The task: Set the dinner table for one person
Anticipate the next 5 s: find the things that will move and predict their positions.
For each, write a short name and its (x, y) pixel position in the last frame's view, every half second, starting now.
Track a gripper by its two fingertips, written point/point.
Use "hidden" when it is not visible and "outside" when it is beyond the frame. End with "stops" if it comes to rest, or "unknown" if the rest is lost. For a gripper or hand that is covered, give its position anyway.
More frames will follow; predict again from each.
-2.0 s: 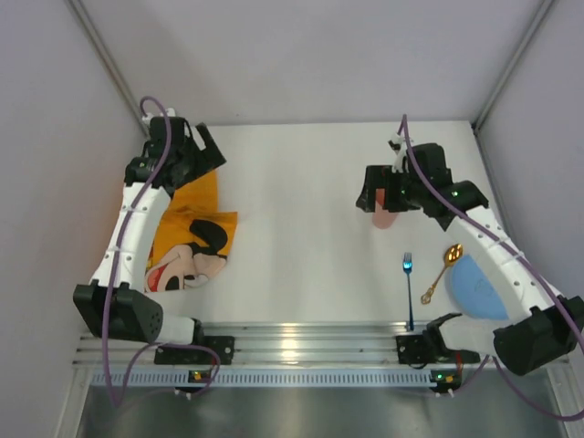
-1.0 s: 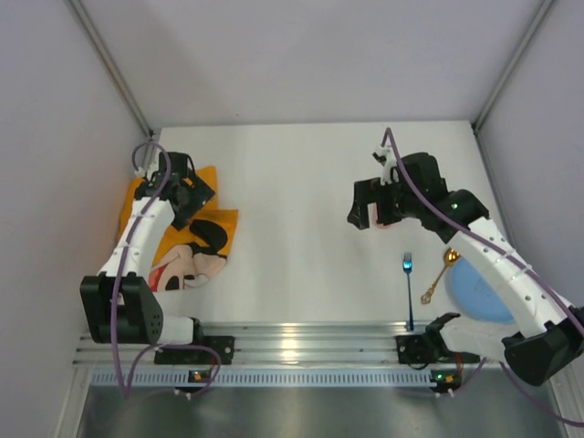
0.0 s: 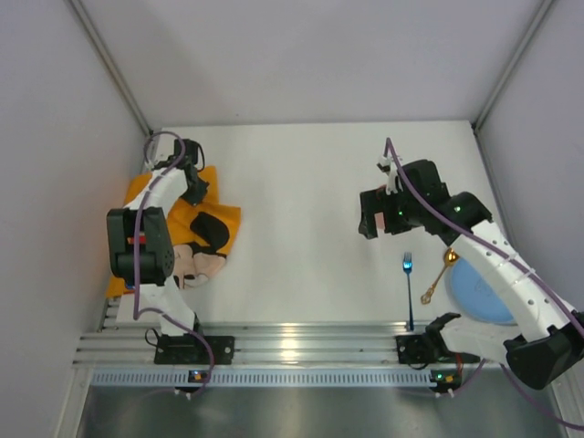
orange Mickey Mouse placemat: (172, 231) (226, 206) (255, 213) (274, 219) (287, 224) stops
pink cup: (386, 206) (386, 206) (386, 206) (401, 210) (430, 217) (446, 230) (447, 233) (446, 232) (441, 232) (430, 224) (429, 216)
robot's left gripper: (200, 201)/(200, 201) (308, 192)/(308, 192) (347, 220)/(347, 220) (365, 235)/(375, 235) (351, 222)/(381, 221) (331, 210)/(363, 212) (308, 242)/(338, 245) (302, 240)/(331, 244) (298, 241)/(327, 244) (304, 235)/(333, 237) (302, 235)/(330, 238)
robot's right gripper: (361, 229)/(393, 221) (367, 239)/(400, 231) (375, 253)/(408, 245) (378, 241)/(413, 234) (385, 204)/(423, 201) (441, 208)/(469, 228) (464, 218)/(491, 240) (461, 189)/(485, 210) (444, 209)/(464, 229) (444, 214)/(455, 225) (448, 194)/(464, 208)

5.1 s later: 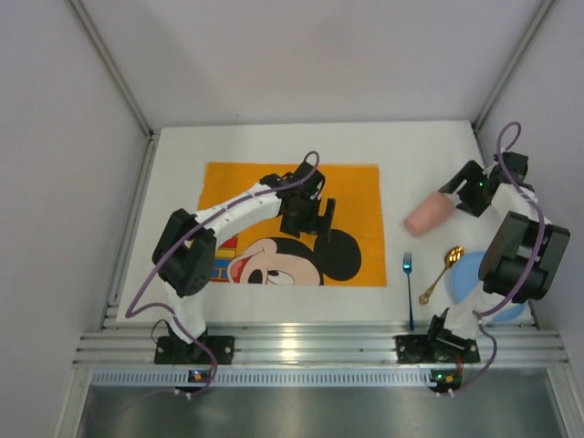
pink cup: (429, 214) (422, 216) (415, 217) (419, 199) (381, 148) (370, 178) stops
robot's left gripper: (300, 237)/(329, 240) (292, 240)/(321, 244) (306, 232)/(334, 234) (297, 240)/(326, 243) (299, 240)/(328, 243) (291, 241)/(320, 243) (284, 234)/(312, 235) (293, 223)/(322, 227) (375, 249)/(401, 265) (356, 258)/(384, 271) (286, 244)/(315, 248)
robot's right gripper: (441, 191)/(457, 206) (423, 191)/(434, 207) (414, 205)/(427, 222) (422, 193)/(423, 195) (363, 154)/(365, 154) (362, 185)/(365, 185) (347, 188)/(372, 183) (402, 156)/(440, 159) (459, 206)/(500, 225) (448, 260)/(482, 282) (440, 271)/(460, 285)

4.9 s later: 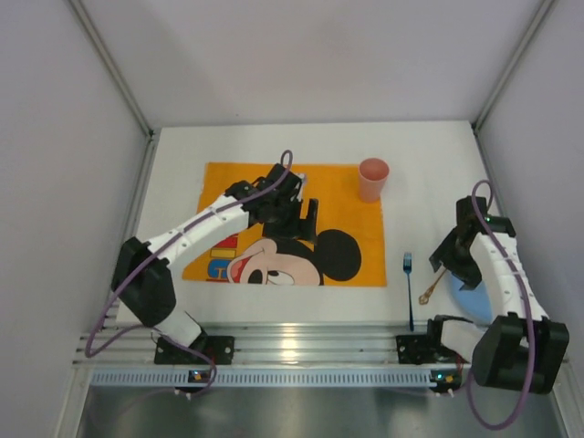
blue plate: (488, 287) (488, 287) (486, 285) (452, 224) (334, 199) (306, 217) (292, 224) stops
robot's left gripper: (287, 240)/(316, 243) (271, 243)/(300, 246) (269, 242)/(298, 245) (275, 229)/(305, 232) (213, 204)/(249, 195) (172, 231)/(207, 212) (172, 231)/(207, 213) (213, 217)/(246, 205) (238, 227)/(268, 219) (238, 234)/(269, 227) (236, 226)/(267, 220)
robot's right gripper: (439, 272)/(462, 288) (450, 278)/(456, 282) (462, 263)/(462, 263) (431, 172)/(432, 172) (295, 203)/(296, 203) (269, 234)/(269, 234) (246, 238)/(269, 225) (399, 179)/(428, 192) (428, 258)/(450, 279) (435, 274)/(447, 286) (442, 270)/(444, 272)

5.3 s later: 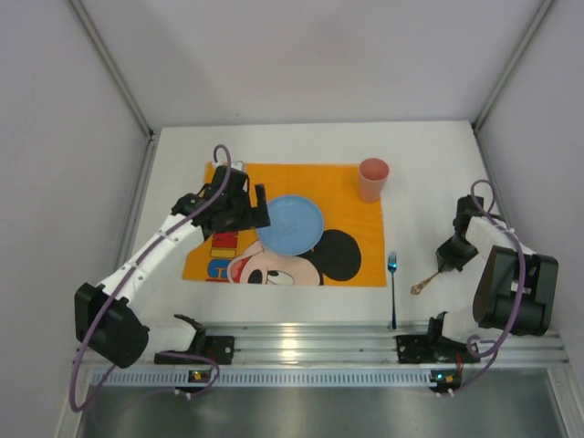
gold spoon: (441, 270) (460, 212) (467, 181) (454, 186) (445, 193) (450, 184) (449, 171) (446, 168) (446, 170) (443, 174) (440, 178)
blue metallic fork: (393, 288) (393, 288) (393, 288) (393, 288) (403, 289) (395, 296) (384, 305) (384, 309) (382, 308) (375, 304) (369, 300)
robot's left gripper: (238, 226)/(269, 221) (313, 223)/(342, 230) (376, 267)/(407, 277) (376, 296)/(400, 302) (403, 301)/(406, 301) (403, 302)/(403, 302) (386, 299)/(386, 299) (360, 301)/(375, 309) (379, 303)/(390, 310) (386, 307)/(391, 310) (376, 303)/(376, 303)
robot's right gripper: (444, 270)/(444, 270) (463, 210)/(464, 210) (471, 173)/(471, 173) (451, 181)/(451, 181) (442, 190)/(442, 191) (450, 183)/(450, 183) (449, 162)/(449, 162) (444, 167)/(444, 167) (450, 167)/(450, 168) (447, 173)/(448, 173) (448, 173)/(448, 173)

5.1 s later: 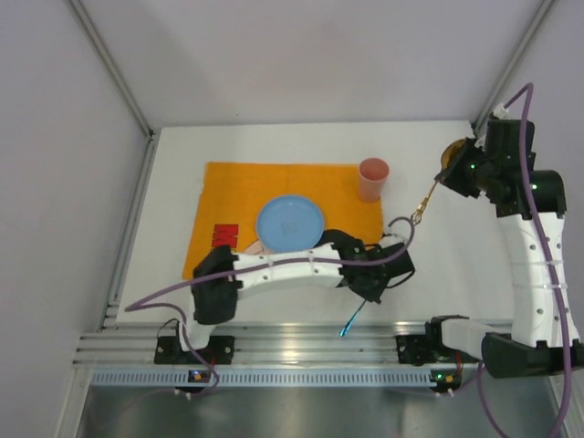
pink cup: (372, 179) (372, 179) (372, 179) (358, 176) (337, 179) (337, 179) (337, 179) (337, 179) (337, 175) (339, 170) (333, 142)
gold spoon: (439, 179) (391, 200) (345, 218) (341, 223) stops
blue metallic fork: (367, 299) (296, 258) (222, 218) (232, 218) (238, 225) stops
robot's left gripper: (370, 294)/(370, 294) (268, 216)/(268, 216) (221, 208)/(221, 208) (233, 207)/(233, 207) (238, 214)/(238, 214) (222, 216)/(250, 217) (220, 220)/(249, 213) (224, 234)/(252, 227) (233, 236)/(260, 231) (238, 239)/(264, 235) (241, 231)/(266, 226)
robot's right gripper: (439, 178)/(439, 178) (364, 196)/(365, 196) (344, 215)/(345, 215) (339, 216)/(346, 217) (347, 186)/(356, 188) (336, 164)/(351, 165) (313, 178)/(327, 176) (310, 178)/(326, 174) (325, 182)/(334, 179) (344, 177)/(344, 177) (350, 141)/(351, 141)

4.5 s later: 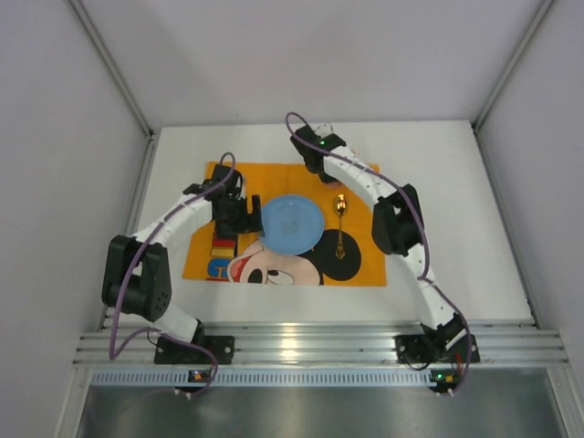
pink cup: (339, 170) (333, 142) (382, 154) (371, 167) (360, 178) (360, 179) (360, 180) (358, 175) stops
robot's left gripper: (238, 239)/(264, 235) (241, 231)/(266, 226) (255, 238)/(281, 234) (260, 240)/(287, 236) (256, 239)/(283, 235) (258, 236)/(285, 233) (257, 231)/(284, 228) (259, 228)/(286, 226) (261, 226)/(288, 224) (248, 209)/(280, 205) (202, 212)/(237, 202)
robot's right gripper: (344, 177)/(344, 177) (350, 141)/(351, 141) (394, 166)/(395, 166) (372, 180)/(373, 181) (367, 191)/(368, 192) (369, 192)/(369, 193) (369, 193)/(370, 194) (366, 179)/(369, 185) (364, 161)/(376, 184) (335, 138)/(364, 143) (377, 228)/(407, 225)

